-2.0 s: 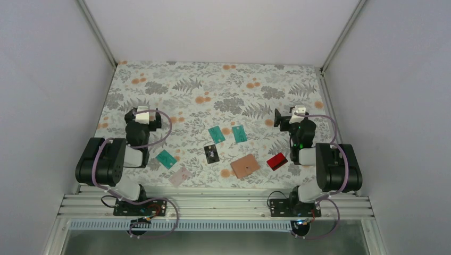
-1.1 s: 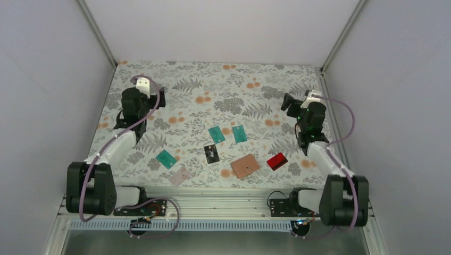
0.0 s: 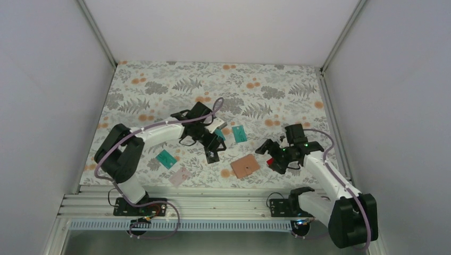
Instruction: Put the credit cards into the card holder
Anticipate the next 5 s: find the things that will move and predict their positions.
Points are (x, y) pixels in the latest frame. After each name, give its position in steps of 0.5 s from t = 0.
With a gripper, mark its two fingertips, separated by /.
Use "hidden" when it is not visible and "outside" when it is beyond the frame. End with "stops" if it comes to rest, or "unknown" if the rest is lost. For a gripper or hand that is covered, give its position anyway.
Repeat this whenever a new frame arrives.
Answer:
brown leather card holder: (245, 166) (245, 166) (246, 167) (243, 160) (235, 142) (225, 114) (223, 116) (222, 112) (220, 101) (218, 94) (219, 94)
robot's left gripper: (217, 142)/(225, 149) (228, 153)/(234, 160) (235, 164)/(238, 168) (236, 165)/(237, 166) (224, 119)/(232, 128) (211, 108)/(216, 113) (216, 111)/(218, 114) (220, 109)/(220, 110) (213, 98)/(214, 98) (215, 93)/(216, 94) (216, 93)/(217, 94)
robot's right gripper: (256, 151)/(269, 166) (251, 159)/(263, 170) (251, 164)/(259, 171) (254, 166)/(256, 168) (245, 139)/(247, 140) (237, 112)/(238, 112) (234, 114)/(235, 113) (232, 109)/(238, 108) (222, 108)/(237, 111) (216, 99)/(229, 102) (220, 98)/(230, 101)

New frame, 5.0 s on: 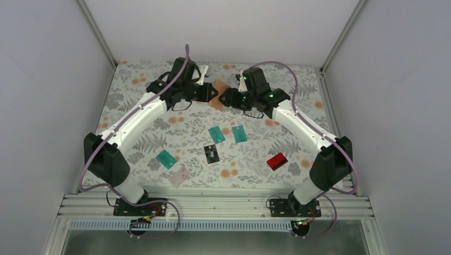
brown leather card holder: (219, 94) (221, 96) (221, 97) (221, 99) (221, 99) (221, 99) (220, 101) (217, 105) (207, 117) (195, 132) (192, 136)
robot's left gripper: (216, 93)/(217, 93) (218, 95)/(219, 95) (218, 95)/(219, 95) (218, 97)/(219, 97) (219, 97)/(220, 97) (219, 97)/(220, 97) (220, 96)/(221, 97) (217, 101)/(218, 101) (189, 124)/(194, 124) (173, 128)/(192, 127) (182, 131)/(200, 133)
robot's right gripper: (220, 98)/(230, 101) (223, 99)/(233, 101) (247, 117)/(256, 120) (231, 109)/(238, 111) (228, 106)/(233, 107) (229, 107)/(236, 109) (228, 105)/(232, 107) (227, 109)/(228, 110) (205, 132)/(206, 132) (200, 137)/(201, 137) (200, 137)/(200, 137)

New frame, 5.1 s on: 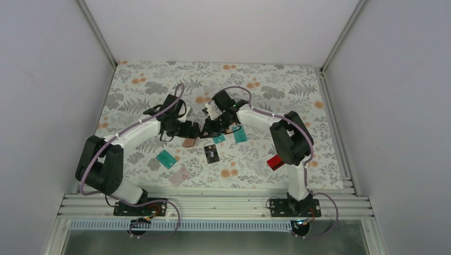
black credit card: (211, 154) (211, 154) (211, 154) (211, 154) (211, 154) (211, 154) (211, 154) (212, 156) (216, 165) (221, 175) (221, 179)
robot's left gripper: (183, 132)/(200, 134) (179, 133)/(196, 135) (174, 130)/(190, 132) (167, 132)/(182, 133) (164, 143)/(178, 142) (167, 135)/(181, 134) (167, 135)/(181, 134) (168, 135)/(182, 134) (170, 135)/(184, 134) (179, 138)/(193, 139) (183, 133)/(197, 133)
robot's right gripper: (200, 137)/(201, 137) (201, 137)/(201, 137) (205, 140)/(206, 140) (208, 139)/(208, 139) (206, 136)/(211, 135) (211, 143)/(225, 140) (209, 147)/(219, 143) (210, 144)/(217, 141) (211, 157)/(217, 153) (215, 167)/(221, 164) (220, 177)/(226, 174)

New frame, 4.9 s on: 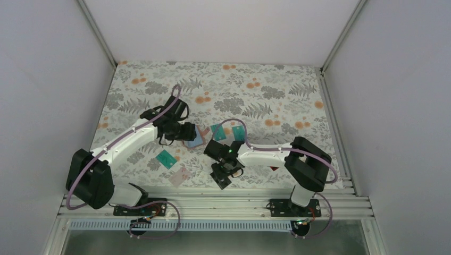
robot's left gripper: (182, 135)/(196, 136) (191, 128)/(205, 129) (200, 146)/(213, 148) (197, 152)/(209, 154) (202, 161)/(209, 164) (206, 167)/(212, 169) (209, 171)/(214, 173) stops
robot's right gripper: (219, 176)/(225, 173) (225, 178)/(232, 174) (229, 177)/(234, 174) (224, 179)/(229, 176) (225, 191)/(234, 189) (221, 197)/(231, 201) (217, 194)/(226, 200) (216, 193)/(224, 198) (224, 182)/(232, 188) (216, 184)/(225, 188) (220, 190)/(229, 194)

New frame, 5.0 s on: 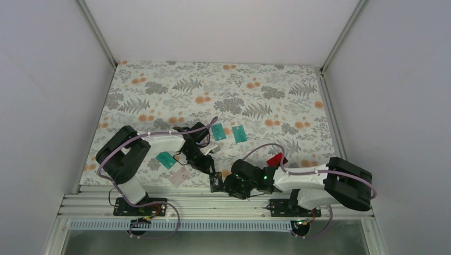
black credit card: (216, 182) (216, 182) (218, 177) (221, 171) (219, 141) (215, 111) (211, 90) (211, 88) (209, 102) (200, 119) (194, 128)
robot's left gripper: (209, 172)/(215, 174) (209, 172)/(215, 174) (209, 172)/(214, 174) (206, 148)/(215, 151) (194, 115)/(204, 115) (200, 97)/(206, 99) (203, 91)/(206, 92) (209, 91)/(209, 91) (207, 102)/(207, 102) (198, 123)/(198, 123) (193, 128)/(193, 128)
robot's right gripper: (220, 190)/(229, 194) (216, 189)/(223, 192) (218, 190)/(220, 192) (221, 181)/(221, 181) (216, 130)/(217, 131) (219, 104)/(219, 104) (218, 105)/(218, 104) (215, 102)/(215, 102) (217, 104)/(224, 105) (210, 128)/(219, 127) (206, 127)/(213, 127)

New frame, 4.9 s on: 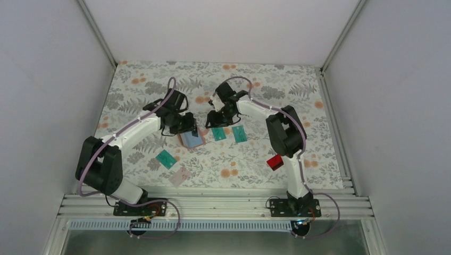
black credit card: (195, 127) (190, 130) (185, 133) (182, 135) (182, 136) stops
robot's left gripper: (193, 128)/(194, 128) (190, 128)/(191, 128) (184, 134)/(184, 134) (181, 133)/(182, 133) (183, 136)/(183, 136) (180, 138)/(180, 138) (183, 139)/(183, 139) stops
robot's right gripper: (206, 127)/(214, 127) (206, 129)/(208, 129) (209, 135)/(210, 134) (209, 135)/(210, 135) (209, 135)/(210, 135) (209, 135)/(210, 135) (209, 135)/(210, 135) (210, 135)/(210, 135) (207, 134)/(212, 133) (200, 134)/(205, 133) (202, 135)/(205, 134)

